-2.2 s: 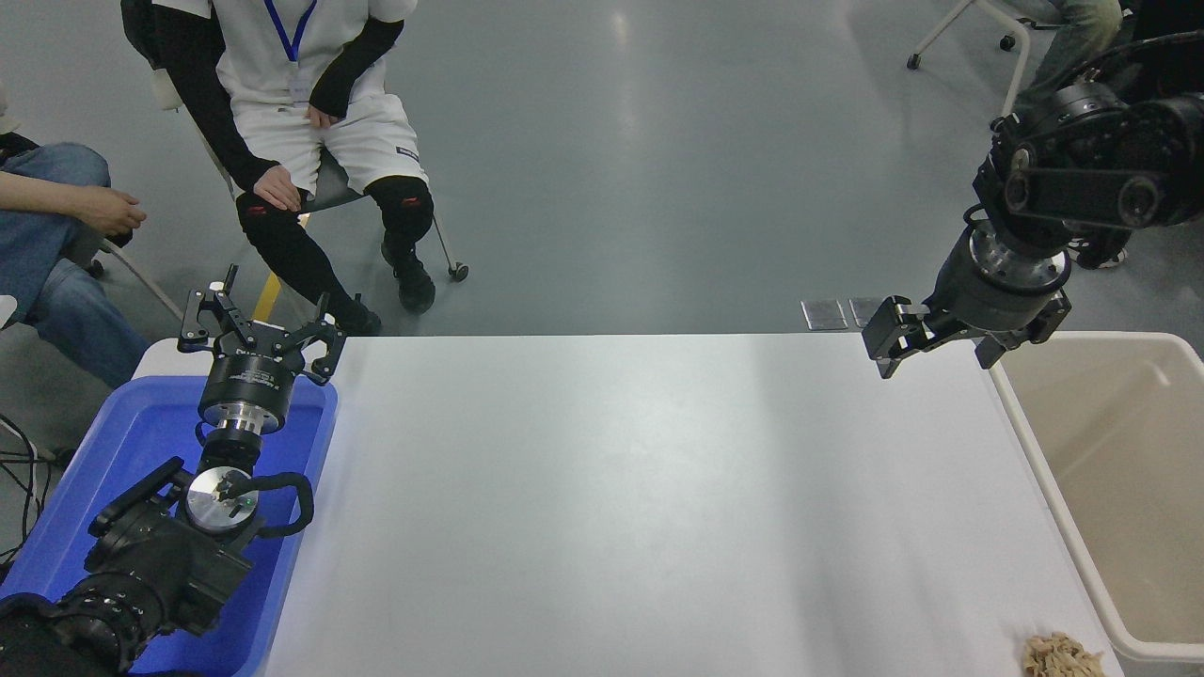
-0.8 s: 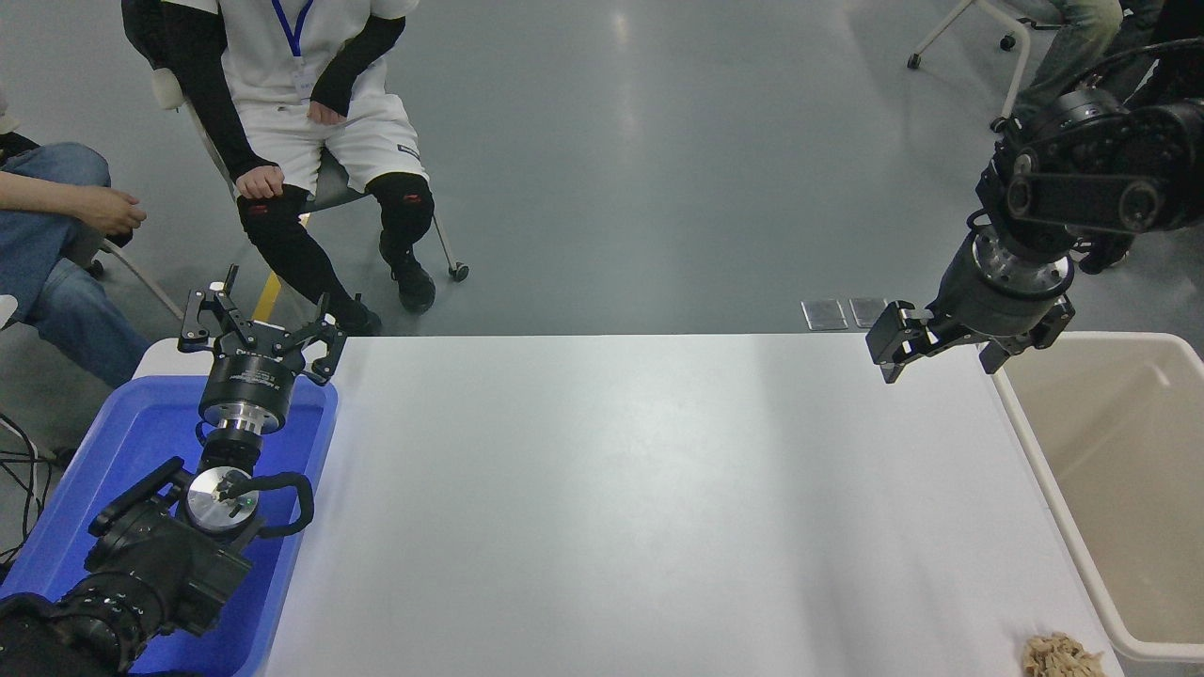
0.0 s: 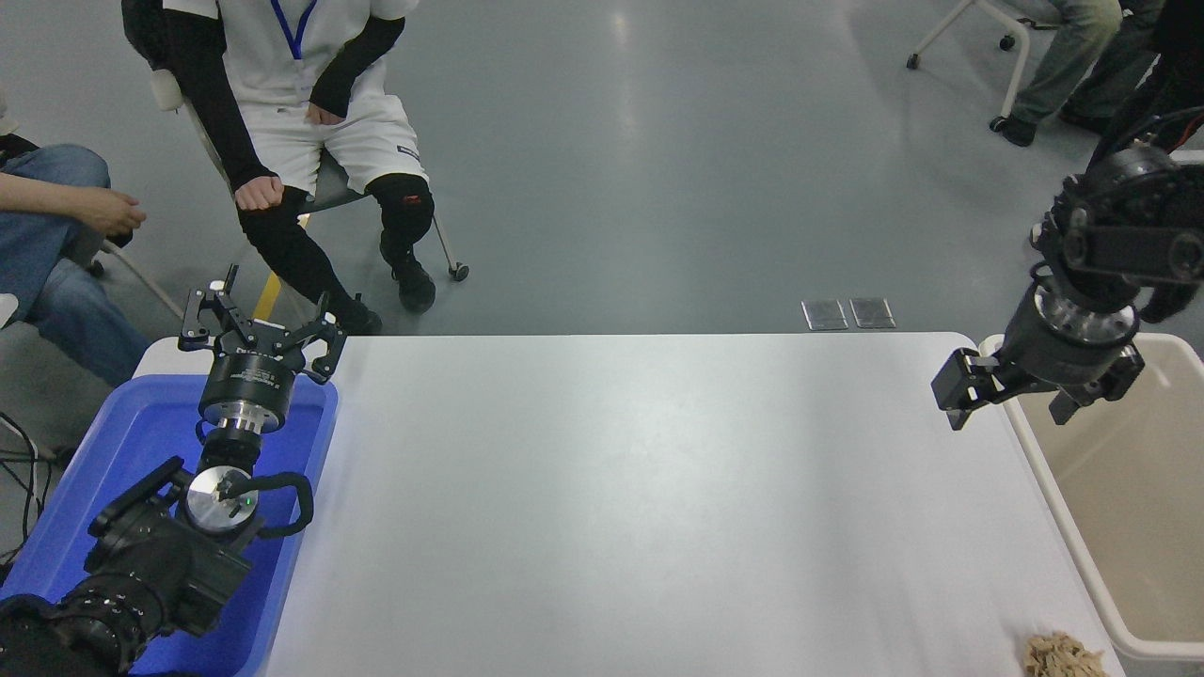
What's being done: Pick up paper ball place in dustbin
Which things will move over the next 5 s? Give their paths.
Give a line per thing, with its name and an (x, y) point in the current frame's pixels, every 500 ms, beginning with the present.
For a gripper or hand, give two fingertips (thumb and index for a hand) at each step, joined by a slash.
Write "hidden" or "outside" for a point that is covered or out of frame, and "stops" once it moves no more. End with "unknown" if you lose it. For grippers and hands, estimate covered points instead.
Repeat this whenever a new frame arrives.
crumpled brown paper ball: (1061, 662) (1061, 662) (1061, 662) (1061, 662) (1061, 662) (1061, 662) (1061, 662) (1067, 666) hidden (1091, 673) (1093, 585)
left hand of person in white: (282, 188)/(275, 203) (282, 188)/(275, 203) (282, 188)/(275, 203) (282, 188)/(275, 203) (282, 188)/(275, 203) (235, 174)/(238, 198) (171, 155)/(189, 190) (278, 158)/(273, 173) stops
right hand of person in white: (308, 111)/(316, 124) (308, 111)/(316, 124) (308, 111)/(316, 124) (308, 111)/(316, 124) (308, 111)/(316, 124) (348, 109)/(351, 130) (401, 105)/(398, 139) (338, 111)/(344, 122) (316, 113)/(318, 130) (320, 117)/(325, 132) (325, 120)/(331, 137)
robot's right gripper: (960, 418)/(1056, 414) (1014, 462)/(1114, 468) (1042, 578)/(1142, 579) (1037, 652)/(1135, 653) (1021, 662)/(1116, 666) (1012, 660)/(1104, 665) (1018, 660)/(1109, 667) (1045, 667)/(1098, 671) outside outside (1084, 556)/(1084, 556)

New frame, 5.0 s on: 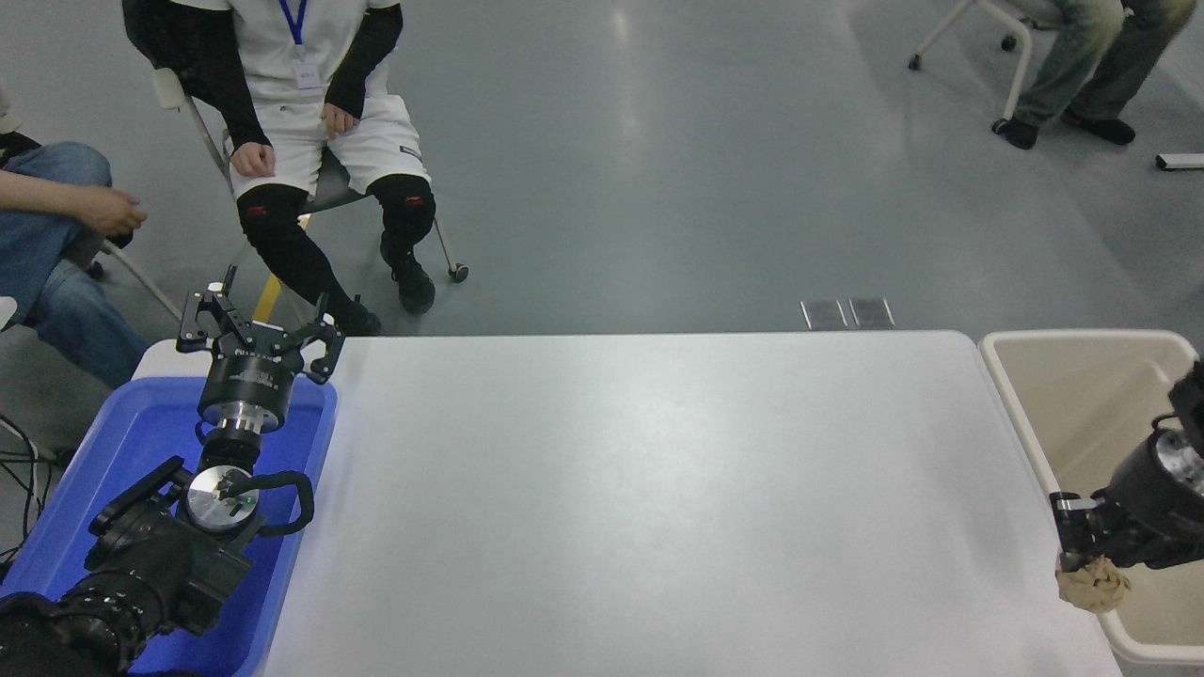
crumpled brown paper ball: (1093, 583) (1098, 391) (1112, 299) (1167, 279) hidden hidden hidden hidden hidden hidden hidden
left hand of person in white: (273, 158)/(269, 173) (288, 140)/(282, 154) (306, 131)/(300, 144) (317, 129)/(311, 142) (302, 123)/(297, 136) (294, 127)/(289, 139) (302, 133)/(296, 145) stops
right hand of person in white: (325, 120)/(331, 137) (331, 123)/(336, 139) (333, 124)/(340, 140) (320, 115)/(328, 132) (286, 101)/(295, 116) (272, 102)/(282, 115) stops
robot's right gripper: (1084, 552)/(1084, 552) (1085, 381)/(1085, 381) (1090, 268)/(1090, 268) (1189, 262)/(1189, 262) outside outside outside outside outside outside outside

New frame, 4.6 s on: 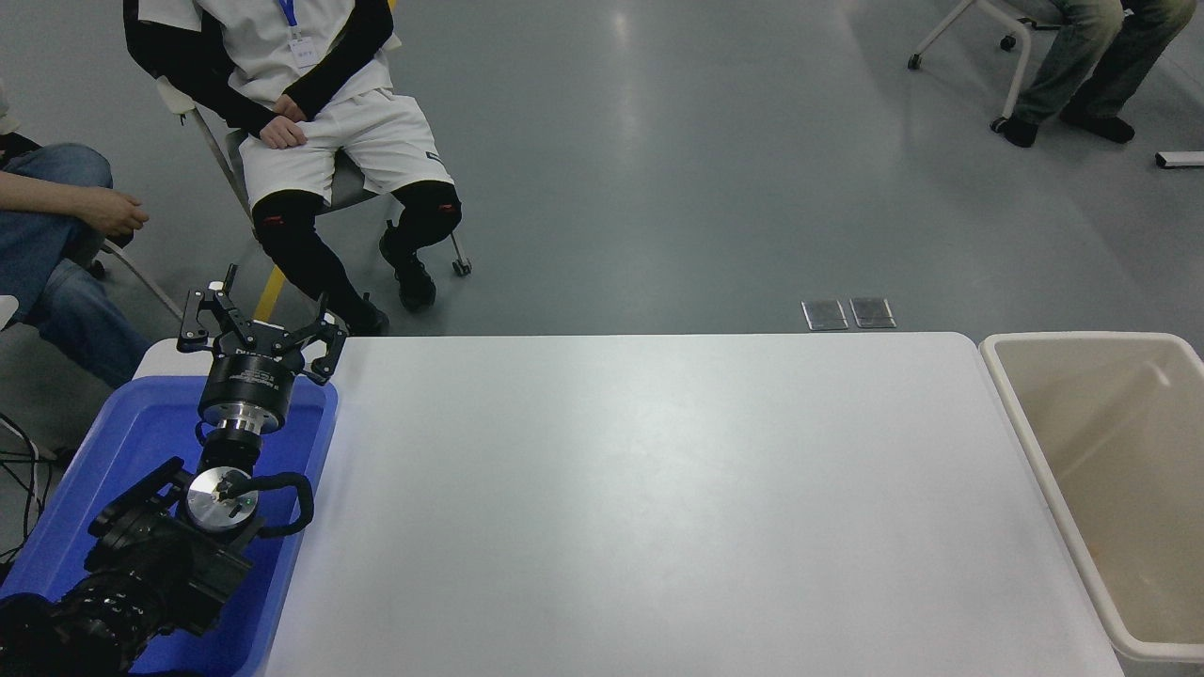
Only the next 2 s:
robot's right gripper: outside outside outside (1121, 327)/(1095, 399) (1042, 278)/(987, 335)

